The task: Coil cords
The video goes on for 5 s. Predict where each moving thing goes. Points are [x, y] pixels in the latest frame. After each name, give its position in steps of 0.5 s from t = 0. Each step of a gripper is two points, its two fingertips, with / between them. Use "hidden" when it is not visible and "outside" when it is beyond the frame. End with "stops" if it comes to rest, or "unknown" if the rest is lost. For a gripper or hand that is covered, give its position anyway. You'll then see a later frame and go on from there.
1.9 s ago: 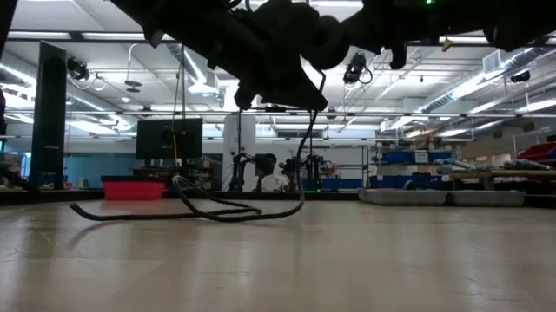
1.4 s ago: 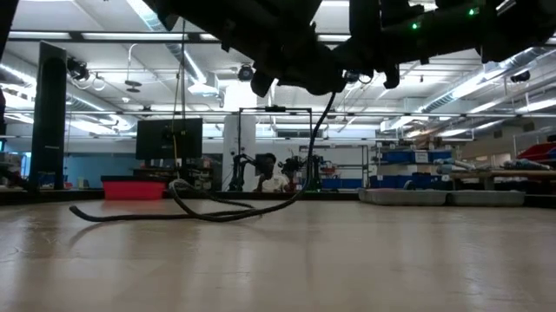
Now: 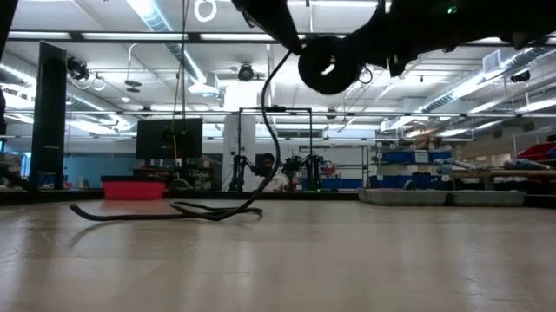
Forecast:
black cord: [228, 173] [233, 172] [239, 172] [245, 175] [251, 177] [254, 178] [254, 178] [254, 178] [254, 176] [247, 182] [245, 190]
black spool: [328, 65] [347, 44] [361, 32] [368, 32] [374, 31] [377, 31] [376, 30] [377, 29] [373, 23] [354, 40] [344, 55]
robot's left gripper: [299, 55]/[299, 55] [308, 46]/[308, 46] [297, 67]/[296, 65] [290, 106]/[291, 103] [295, 132]/[302, 128] [305, 122]/[314, 117] [303, 127]/[313, 123] [317, 120]/[320, 119] [320, 119]/[320, 118] [331, 125]/[331, 125] [327, 129]/[327, 129]
robot's right gripper: [330, 51]/[330, 51] [350, 25]/[350, 26] [365, 15]/[365, 15] [369, 25]/[369, 25] [375, 22]/[375, 22] [374, 23]/[374, 23] [374, 21]/[374, 21] [374, 20]/[374, 20] [372, 16]/[372, 16] [354, 28]/[354, 28] [346, 53]/[346, 53]

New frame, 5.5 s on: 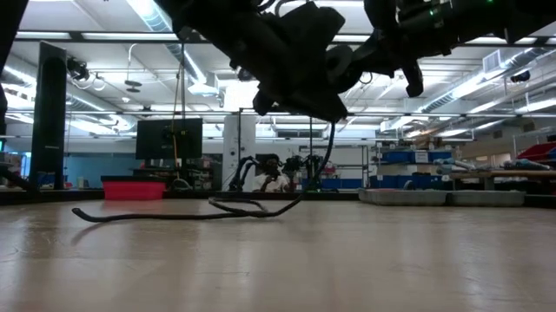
black cord: [245, 198] [245, 180] [240, 176] [244, 184] [244, 185] [243, 185] [243, 185] [244, 186] [246, 187] [254, 181] [261, 179]
black spool: [337, 68] [341, 76] [344, 71] [345, 71] [345, 65] [345, 60] stops
robot's left gripper: [340, 119]/[347, 116] [358, 75]/[365, 71] [361, 50]/[368, 45] [331, 39]/[336, 35] [283, 89]/[286, 86] [285, 127]/[297, 121] [293, 138]/[308, 133] [298, 140]/[303, 139] [313, 130]/[313, 130] [341, 73]/[341, 73] [358, 60]/[358, 60]
robot's right gripper: [344, 64]/[344, 64] [346, 68]/[346, 68] [348, 62]/[348, 62] [348, 63]/[348, 63] [348, 61]/[348, 61] [349, 51]/[349, 51] stops

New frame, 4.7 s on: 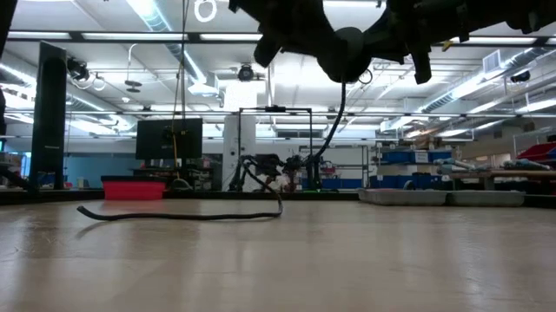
black cord: [255, 177] [264, 180] [265, 169] [263, 165] [261, 186] [281, 183] [293, 189] [297, 191] [295, 189] [292, 188] [289, 186]
black spool: [345, 55] [346, 56] [345, 55] [345, 56] [350, 64] [365, 55] [391, 55] [400, 62] [388, 61] [373, 57] [358, 53]
robot's left gripper: [346, 59]/[346, 59] [372, 78]/[372, 78] [369, 43]/[369, 43] [363, 7]/[363, 7] [318, 24]/[318, 24] [314, 36]/[314, 36] [357, 64]/[357, 64] [366, 53]/[366, 53] [338, 60]/[338, 60] [327, 67]/[330, 61] [330, 63]/[333, 55]
robot's right gripper: [349, 49]/[349, 49] [348, 51]/[348, 51] [349, 53]/[349, 53] [349, 55]/[349, 55] [350, 62]/[350, 62] [363, 46]/[363, 46] [389, 47]/[389, 47] [395, 51]/[395, 51] [384, 57]/[384, 57] [362, 57]/[362, 57] [353, 48]/[353, 48]

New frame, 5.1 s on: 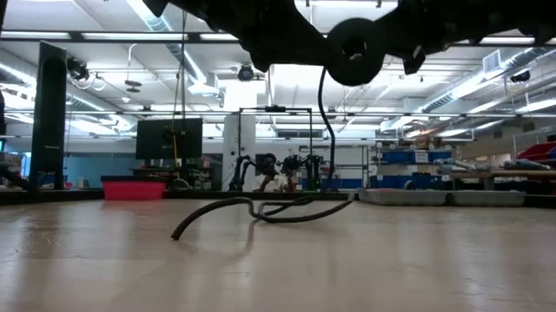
black cord: [288, 185] [285, 180] [285, 179] [279, 181] [290, 165] [309, 154] [316, 151] [358, 152] [401, 144] [421, 125] [395, 123]
black spool: [354, 52] [349, 47] [351, 43] [343, 46] [349, 4] [353, 2] [354, 1] [340, 17] [334, 22] [334, 17] [341, 13]
robot's left gripper: [330, 62]/[334, 54] [336, 48]/[337, 46] [336, 47]/[336, 47] [330, 52]/[330, 52] outside outside outside [324, 13]/[324, 13] [318, 21]/[318, 21] [315, 23]/[315, 23] [318, 10]/[318, 10]
robot's right gripper: [350, 41]/[350, 41] [345, 35]/[345, 35] [347, 24]/[346, 32] outside/[373, 10] [376, 59]/[373, 72] [336, 80]/[337, 90] [329, 91]/[329, 93] [374, 81]/[374, 82] [408, 39]/[407, 39] outside outside

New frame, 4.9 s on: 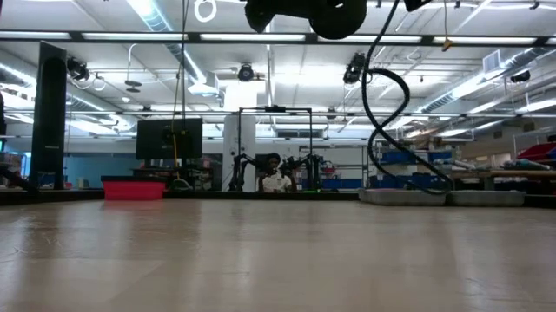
black cord: [396, 123] [391, 123] [390, 128] [389, 132] [363, 128] [384, 131] [381, 123] [383, 117] [380, 110] [369, 111] [376, 102]
black spool: [338, 12] [355, 15] [367, 12] [378, 9] [382, 8] [384, 7] [381, 3] hidden hidden hidden hidden
robot's left gripper: [319, 12]/[319, 12] [329, 13]/[329, 13] [354, 20]/[354, 20] outside [359, 0]/[359, 0] [359, 2]/[359, 2] outside outside outside outside outside
robot's right gripper: outside outside [364, 0]/[363, 1] outside outside outside outside outside/[356, 9] [382, 24]/[377, 35] [393, 73]/[387, 81] [402, 67]/[397, 72]

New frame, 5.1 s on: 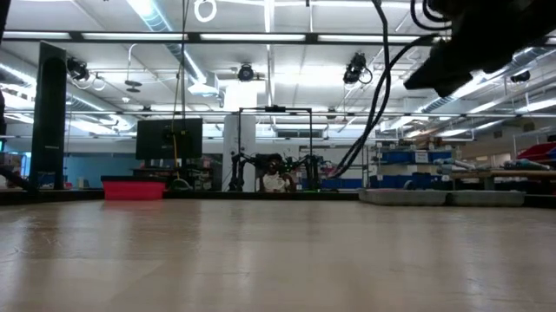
black cord: [377, 101] [382, 87] [379, 75] [377, 75] [393, 86] [433, 94] [488, 82] [473, 59] [424, 50] [375, 42] [339, 33]
black spool: hidden hidden hidden hidden hidden [372, 1] [358, 2] [348, 3] [361, 3] [374, 3] [381, 3]
robot's right gripper: [409, 80]/[404, 85] [409, 62]/[405, 67] [394, 50]/[391, 54] [386, 34]/[381, 38] [382, 45]/[381, 46] [429, 50]/[428, 51] [476, 23]/[474, 25] outside outside outside outside

